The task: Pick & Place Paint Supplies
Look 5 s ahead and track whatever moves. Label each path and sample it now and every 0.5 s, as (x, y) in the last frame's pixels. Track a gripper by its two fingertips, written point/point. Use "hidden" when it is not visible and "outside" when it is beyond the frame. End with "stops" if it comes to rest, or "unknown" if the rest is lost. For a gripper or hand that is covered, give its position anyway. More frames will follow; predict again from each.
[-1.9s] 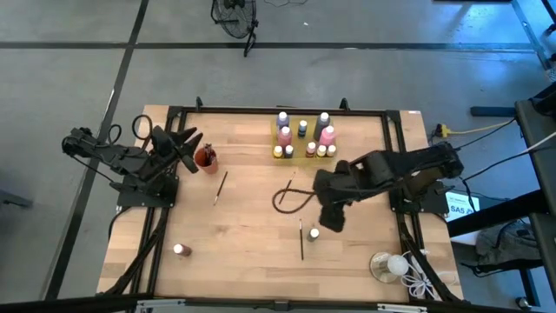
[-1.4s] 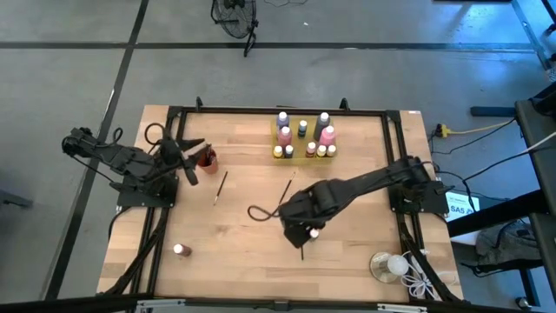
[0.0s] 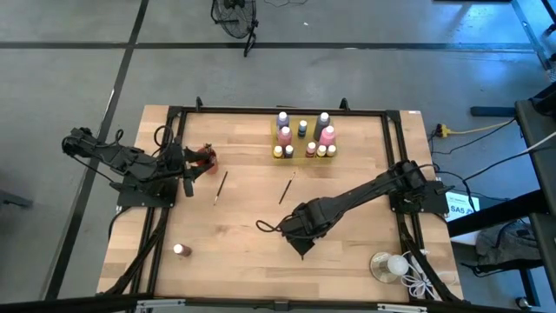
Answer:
robot's left gripper: (213, 157)/(215, 164) (213, 158)/(215, 165) (214, 160)/(216, 168) (215, 167)/(216, 174) (216, 178)/(215, 186) (216, 176)/(216, 184) (216, 170)/(216, 177) stops
robot's right gripper: (310, 241)/(323, 229) (310, 241)/(319, 231) (312, 239)/(318, 233) (305, 212)/(310, 205) (299, 153)/(302, 146) (310, 125)/(312, 118) (311, 124)/(314, 117) (317, 132)/(319, 125) (315, 132)/(316, 125) stops

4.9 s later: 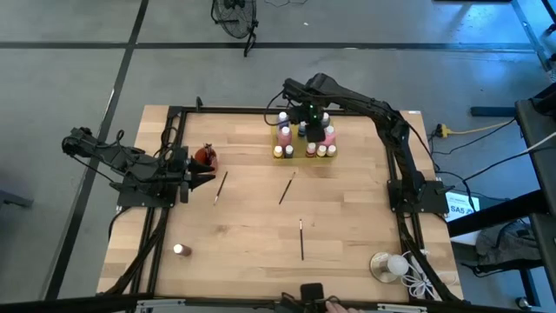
robot's left gripper: (216, 170)/(216, 177) (216, 170)/(216, 177) (216, 170)/(216, 177) (216, 170)/(216, 177) (216, 170)/(216, 177) (216, 170)/(216, 177) (215, 170)/(216, 177) (215, 170)/(216, 177) (216, 173)/(216, 180) (217, 179)/(218, 186) (206, 200)/(209, 206)
robot's right gripper: (312, 131)/(311, 124) (315, 135)/(314, 128) (309, 136)/(308, 130) (310, 140)/(309, 133) (312, 141)/(311, 134) (313, 142)/(312, 133) (314, 141)/(313, 131) (307, 135)/(307, 124) (295, 153)/(296, 141) (295, 200)/(298, 188) (298, 234)/(304, 220)

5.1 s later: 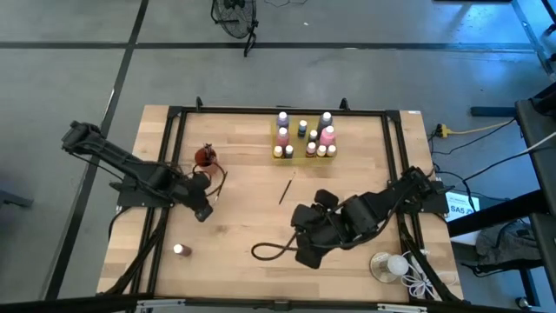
thin dark paintbrush: (221, 188) (221, 188) (221, 188) (221, 188) (221, 188) (222, 188) (223, 189) (222, 200) (226, 172) (232, 142) (219, 120)
robot's left gripper: (206, 201)/(210, 206) (208, 202)/(214, 205) (211, 205)/(218, 208) (211, 203)/(218, 206) (212, 200)/(218, 203) (213, 202)/(215, 203) (213, 204)/(213, 204) (210, 212)/(210, 212) (205, 184)/(205, 184) (215, 139)/(215, 139) (200, 105)/(200, 105)
robot's right gripper: (299, 234)/(304, 221) (307, 234)/(309, 219) (308, 235)/(310, 219) (308, 235)/(310, 219) (307, 233)/(309, 218) (307, 233)/(309, 218) (308, 233)/(309, 218) (307, 231)/(309, 216) (306, 227)/(308, 212) (303, 226)/(308, 212) (292, 223)/(299, 209)

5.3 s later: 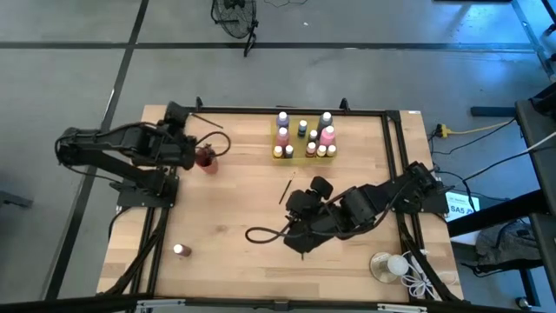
thin dark paintbrush: (205, 120) (200, 127) (194, 134) (194, 141) (199, 150) (201, 153) stops
robot's left gripper: (184, 109)/(184, 109) (183, 126)/(183, 126) (178, 127)/(178, 128) (173, 130)/(173, 130) (179, 132)/(179, 132) (185, 140)/(185, 140) (185, 143)/(184, 143) (187, 141)/(184, 143) (192, 134)/(191, 139) (214, 184)/(210, 192) (224, 185)/(221, 197)
robot's right gripper: (287, 217)/(294, 204) (283, 216)/(290, 202) (282, 217)/(289, 204) (279, 218)/(286, 205) (274, 220)/(281, 206) (274, 220)/(281, 207) (272, 223)/(278, 210) (272, 223)/(278, 210) (274, 223)/(280, 210) (297, 216)/(308, 208) (299, 225)/(310, 218)

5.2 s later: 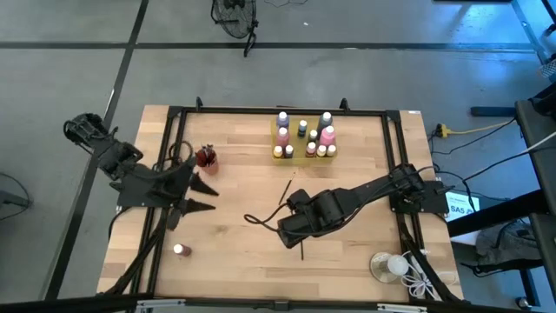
thin dark paintbrush: (301, 240) (301, 240) (301, 240) (301, 240) (301, 240) (302, 240) (305, 238) (299, 226) (262, 192) (228, 141) (207, 143)
robot's left gripper: (220, 194)/(217, 206) (212, 207)/(209, 219) (223, 219)/(222, 231) (223, 220)/(222, 232) (222, 217)/(222, 230) (222, 216)/(221, 228) (222, 216)/(221, 228) (217, 211)/(216, 223) (201, 192)/(200, 203) (184, 194)/(182, 205) (173, 176)/(172, 188)
robot's right gripper: (298, 226)/(308, 219) (296, 220)/(307, 214) (305, 222)/(316, 217) (297, 223)/(307, 218) (295, 222)/(305, 219) (300, 219)/(304, 217) (302, 217)/(302, 217) (296, 212)/(296, 212) (253, 177)/(253, 177) (221, 124)/(221, 124) (204, 122)/(204, 122)

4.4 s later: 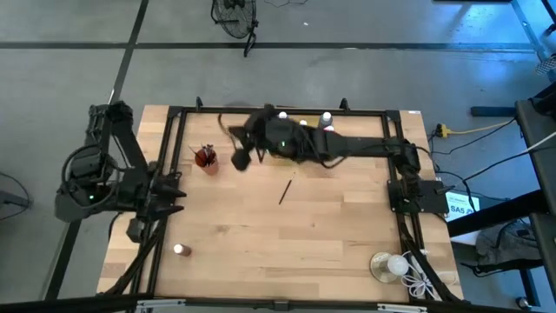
thin dark paintbrush: (233, 141) (207, 141) (207, 150) (207, 155) stops
robot's left gripper: (188, 197)/(186, 209) (173, 180)/(172, 192) (173, 167)/(171, 179) (173, 166)/(171, 178) (172, 165)/(171, 177) (155, 179)/(156, 198) (132, 224)/(130, 244) (126, 260)/(120, 281) (143, 194)/(137, 213) (181, 212)/(176, 226) (175, 235)/(168, 247)
robot's right gripper: (231, 132)/(231, 132) (205, 122)/(205, 122) (202, 139)/(202, 139) (204, 144)/(204, 144) (203, 151)/(204, 142) (200, 167)/(200, 150) (231, 218)/(225, 197) (243, 249)/(240, 227) (251, 268)/(246, 245) (254, 275)/(250, 252) (256, 274)/(252, 251)

